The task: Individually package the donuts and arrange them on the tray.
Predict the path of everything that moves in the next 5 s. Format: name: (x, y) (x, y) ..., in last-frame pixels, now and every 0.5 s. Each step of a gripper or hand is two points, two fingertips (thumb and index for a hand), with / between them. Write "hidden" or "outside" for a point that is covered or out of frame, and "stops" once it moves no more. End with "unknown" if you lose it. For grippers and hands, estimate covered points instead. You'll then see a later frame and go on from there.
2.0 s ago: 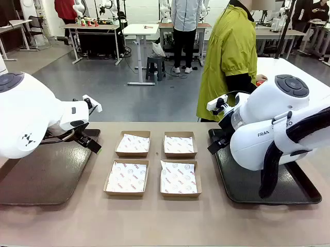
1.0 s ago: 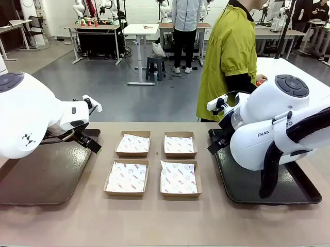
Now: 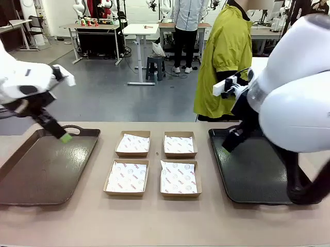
chocolate sprinkled donut: hidden hidden hidden (231, 85) (200, 86) (179, 95) (174, 100) (168, 104) (167, 106) (169, 106) (175, 102)
yellow frosted donut: hidden hidden hidden (212, 85) (178, 84) (157, 90) (148, 95) (138, 101) (136, 105) (139, 105) (146, 101)
red glazed donut: hidden (260, 76) (246, 77) (222, 78) (201, 79) (187, 86) (183, 91) (171, 93) (167, 94) (169, 94) (175, 91)
purple frosted donut: hidden hidden hidden (204, 78) (179, 77) (166, 82) (158, 86) (143, 90) (139, 93) (141, 93) (148, 90)
small black serving tray: hidden hidden hidden (219, 86) (189, 86) (170, 93) (163, 98) (153, 102) (151, 105) (153, 105) (160, 101)
hand on the left: outside outside outside (194, 82)/(191, 86) (162, 79)/(158, 82) (146, 82)/(141, 85) (136, 86)/(130, 89) (119, 92)/(113, 96) (114, 97)/(109, 101) (117, 97)/(112, 102) (125, 94)/(120, 98)
hand on the right: outside (268, 72)/(271, 74) (258, 76)/(262, 77) (239, 81)/(244, 83) (216, 85)/(220, 88) (201, 95)/(203, 99) (200, 100)/(201, 104) (191, 101)/(195, 105) (188, 101)/(193, 105) (190, 101)/(195, 105) (196, 99)/(200, 102)
robot's left gripper: (69, 140)/(54, 125) (48, 142)/(34, 126) (53, 141)/(38, 129) (34, 120)/(27, 133) outside outside outside stops
robot's right gripper: (244, 135)/(225, 151) (266, 136)/(245, 153) (263, 138)/(241, 146) (276, 125)/(270, 106) (303, 138)/(307, 114) (316, 155)/(321, 132) (316, 156)/(320, 134) (317, 157)/(321, 134) (317, 157)/(321, 134) (317, 157)/(321, 134) (312, 148)/(311, 125)

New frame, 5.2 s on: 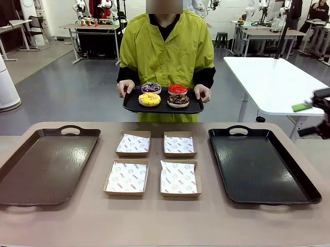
paper-lined cardboard box: (180, 179) (180, 179) (180, 179) (180, 179) (180, 179) (180, 179) (180, 179) (180, 179) (179, 179) (177, 179) (176, 169)
chocolate sprinkled donut: (178, 101) (181, 97) (182, 96) (182, 96) (182, 96) (182, 96) (182, 96) (181, 96) stops
yellow frosted donut: (150, 99) (153, 96) (155, 94) (155, 94) (155, 94) (155, 95) (155, 95) (155, 95) (154, 94) stops
small black serving tray: (163, 100) (166, 96) (168, 95) (168, 95) (168, 95) (168, 95) (168, 95) (168, 96) stops
hand on the left: (128, 93)/(124, 97) (132, 89)/(128, 94) stops
hand on the right: (198, 98)/(203, 101) (197, 96)/(204, 100) (198, 95)/(205, 98) (198, 95)/(205, 97) (198, 95)/(205, 98) (198, 95)/(205, 98) (198, 93)/(205, 97) (198, 92)/(205, 96) (199, 92)/(205, 96) (200, 91)/(205, 95) outside
robot's right gripper: (298, 134)/(292, 110) (246, 132)/(226, 116) (227, 153)/(203, 145) (220, 164)/(195, 158) (220, 163)/(195, 157) (217, 167)/(190, 162) (209, 174)/(182, 172) (210, 178)/(185, 176) (204, 180)/(186, 179) (197, 180)/(193, 179) (195, 177)/(195, 177)

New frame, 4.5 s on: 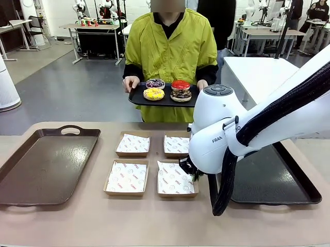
paper-lined cardboard box: (177, 179) (176, 169) (175, 154) (176, 115) (177, 111) (177, 109) (177, 109) (178, 109) (178, 110) (178, 110) (190, 110)
chocolate sprinkled donut: (181, 95) (180, 95) (178, 95) (177, 95) (175, 94) (172, 87) (169, 79) (172, 102) (175, 105) (178, 109) (188, 109)
yellow frosted donut: (154, 94) (152, 93) (151, 93) (151, 94) (149, 94) (148, 94) (149, 94) (151, 97) (151, 96) (150, 96) (143, 97)
red glazed donut: (180, 85) (179, 84) (179, 83) (178, 84) (176, 84) (176, 84) (176, 85) (177, 86) (177, 87) (176, 87) (170, 89)
purple frosted donut: (155, 84) (154, 83) (154, 82) (153, 83) (151, 84) (151, 84) (151, 84) (152, 86) (151, 86) (151, 87) (145, 88)
small black serving tray: (167, 95) (166, 94) (165, 94) (164, 94) (162, 94) (162, 94) (162, 94) (164, 96) (163, 97) (162, 97) (156, 98)
hand on the left: (133, 87)/(129, 92) (132, 87)/(128, 91) (133, 84)/(130, 87) (138, 77)/(142, 72) (158, 87)/(164, 84) (166, 88)/(174, 89) (159, 82)/(167, 85) (154, 105)/(161, 110) (139, 99)/(142, 105) (123, 93)/(122, 100) (119, 94)/(116, 99)
hand on the right: (200, 91)/(205, 95) outside outside outside outside outside outside outside outside outside (191, 93)/(195, 97)
robot's right gripper: (197, 180)/(193, 179) (195, 177)/(195, 177) (194, 150)/(193, 150) (196, 113)/(195, 113) (198, 106)/(197, 106) (195, 105)/(195, 105) (196, 105)/(195, 105) (195, 105)/(195, 105) (196, 105)/(195, 105) (196, 105)/(195, 105) (203, 104)/(203, 104)

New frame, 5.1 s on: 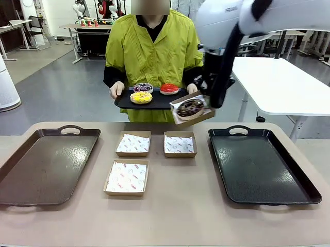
paper-lined cardboard box: (192, 110) (212, 124) (231, 138) (251, 152) (251, 156) (251, 160) (250, 163) (246, 167) (245, 171) (244, 174) (245, 176)
chocolate sprinkled donut: (190, 110) (209, 124) (228, 139) (247, 153) (247, 157) (247, 160) (246, 164) (242, 168) (241, 171) (240, 174) (242, 176)
yellow frosted donut: (141, 97) (145, 96) (148, 95) (151, 93) (153, 92) (156, 91) stops
red glazed donut: (169, 89) (172, 88) (175, 87) (178, 85) (180, 84) (182, 84) stops
purple frosted donut: (143, 89) (146, 87) (150, 86) (153, 84) (155, 83) (157, 83) stops
small black serving tray: (155, 98) (158, 97) (161, 96) (164, 94) (167, 93) (169, 92) stops
hand on the left: (119, 95)/(115, 98) (122, 93)/(119, 97) (125, 91)/(123, 96) (129, 90)/(127, 94) (131, 88)/(129, 93) (133, 87)/(131, 92) stops
hand on the right: (191, 93)/(195, 97) (194, 93)/(197, 97) (197, 92)/(200, 97) (200, 92)/(203, 97) (202, 90)/(204, 96) (204, 89)/(206, 95) stops
robot's left gripper: outside (35, 115)/(14, 129) (84, 139)/(57, 143) (107, 155)/(81, 157) (109, 157)/(82, 159) (109, 157)/(83, 158) (116, 166)/(89, 167) (121, 174)/(95, 174) (122, 174)/(97, 174) (118, 176)/(102, 176) (117, 177)/(105, 177)
robot's right gripper: (211, 104)/(210, 104) (256, 116)/(256, 116) (269, 142)/(269, 142) (270, 150)/(269, 150) (270, 150)/(269, 150) (270, 150)/(269, 150) (270, 160)/(269, 160) (263, 164)/(262, 164) (260, 168)/(259, 168) (266, 169)/(255, 168) (270, 170)/(253, 169)

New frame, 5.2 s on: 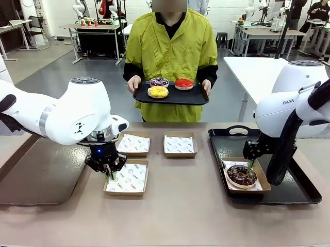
paper-lined cardboard box: (127, 178) (127, 177) (130, 150) (133, 127) (135, 116) (136, 111) (138, 111) (137, 111) (137, 113) (137, 113) (134, 112)
yellow frosted donut: (158, 92) (157, 92) (156, 91) (156, 90) (156, 91) (156, 92) (154, 83) (144, 107) (141, 114) (141, 114) (137, 113)
purple frosted donut: (159, 83) (159, 82) (158, 81) (157, 80) (158, 81) (158, 84) (159, 84) (160, 86) (161, 86) (158, 87) (153, 87)
hand on the left: (136, 87)/(133, 93) (135, 87)/(132, 92) (133, 85)/(131, 92) (134, 84)/(133, 92) (142, 90)/(146, 95) (145, 92)/(151, 96) (142, 83)/(148, 85) (129, 105)/(134, 108) (127, 107)/(129, 111) (134, 83)/(136, 85) (128, 91)/(125, 95)
robot's left gripper: (115, 178)/(108, 178) (112, 178)/(112, 178) (114, 158)/(113, 158) (115, 119)/(114, 119) (119, 108)/(118, 108) stops
robot's right gripper: (273, 168)/(251, 167) (276, 167)/(249, 165) (284, 153)/(262, 138) outside outside outside stops

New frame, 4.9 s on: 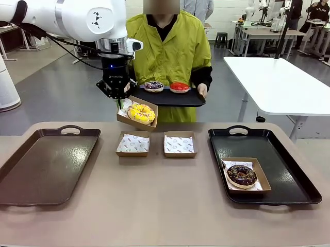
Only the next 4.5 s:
paper-lined cardboard box: (137, 113) (120, 107) (75, 125) (54, 145) (53, 146) (52, 147) (48, 151) (41, 161) (40, 166) (44, 170)
yellow frosted donut: (141, 114) (124, 108) (80, 126) (62, 147) (61, 148) (59, 149) (56, 153) (49, 163) (47, 168) (51, 171)
purple frosted donut: (154, 87) (150, 88) (150, 87) (155, 85) (157, 84) stops
hand on the left: (129, 91)/(126, 95) (125, 93)/(122, 97) (126, 92)/(124, 98) (130, 90)/(128, 95) (133, 89)/(131, 94) stops
hand on the right: (201, 94)/(204, 98) (198, 93)/(201, 98) (198, 93)/(201, 98) (202, 91)/(205, 95) (204, 90)/(207, 95) (206, 90)/(208, 95) (207, 90)/(209, 95) outside outside outside
robot's left gripper: (121, 108)/(121, 108) (105, 103)/(105, 103) (61, 119)/(61, 119) (39, 142)/(39, 142) (38, 143)/(38, 143) (38, 143)/(38, 143) (29, 151)/(29, 151) (21, 163)/(20, 163) (22, 162)/(22, 162) (27, 166)/(27, 166)
robot's right gripper: outside (327, 145)/(322, 126) (275, 115)/(260, 101) (240, 116)/(221, 108) (239, 118)/(219, 111) (239, 118)/(219, 111) (230, 119)/(207, 116) (209, 127)/(187, 127) (204, 136)/(183, 137) (205, 139)/(184, 138)

